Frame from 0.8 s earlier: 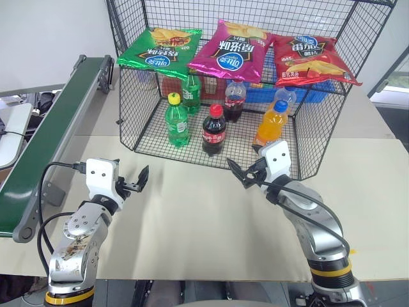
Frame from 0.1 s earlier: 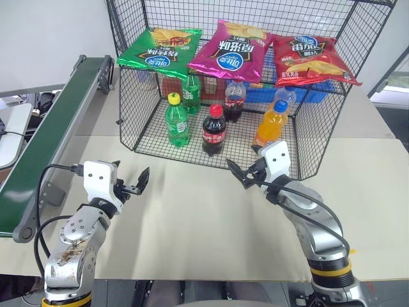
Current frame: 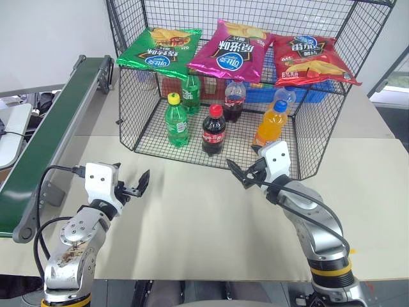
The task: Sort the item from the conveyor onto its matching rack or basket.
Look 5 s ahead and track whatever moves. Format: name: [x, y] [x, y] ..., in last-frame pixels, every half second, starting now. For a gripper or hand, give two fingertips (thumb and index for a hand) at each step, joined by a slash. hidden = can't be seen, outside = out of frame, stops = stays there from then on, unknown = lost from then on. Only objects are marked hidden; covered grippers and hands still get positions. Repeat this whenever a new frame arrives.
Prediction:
green soda bottle with yellow cap: [177, 122] [173, 122] [127, 83] [62, 29] [71, 51] [58, 66] [43, 85] [28, 107] [17, 141] [7, 169] [60, 149]
left gripper: [120, 163]/[150, 169] [122, 163]/[151, 170] [124, 163]/[152, 171] [121, 163]/[149, 171] [107, 161]/[138, 168] [72, 156]/[97, 160] [27, 150]/[41, 149] [0, 149]/[9, 145] [0, 150]/[10, 146] [0, 155]/[6, 152] [48, 139]/[72, 140]
right gripper: [227, 159]/[251, 145] [227, 159]/[251, 145] [227, 159]/[251, 145] [225, 159]/[249, 146] [224, 158]/[247, 143] [201, 147]/[221, 124] [165, 129]/[178, 94] [143, 119]/[152, 76] [144, 120]/[153, 75] [146, 120]/[155, 75] [176, 133]/[189, 98]
human hand: outside outside [155, 115]/[169, 111] [63, 24]/[69, 23] outside outside outside outside outside outside outside

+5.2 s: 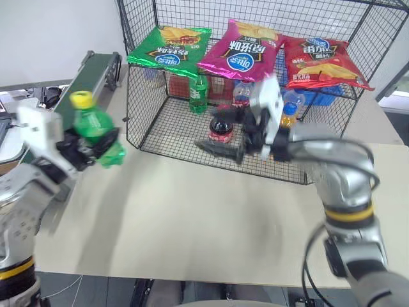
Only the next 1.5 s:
green soda bottle with yellow cap: [98, 130] [169, 122] [176, 118] [178, 120]
left gripper: [81, 125]/[120, 128] [159, 114]/[185, 119] [162, 115]/[187, 121] [160, 123]/[184, 132]
right gripper: [194, 143]/[212, 113] [203, 148]/[224, 125] [203, 145]/[225, 124] [204, 142]/[228, 122]

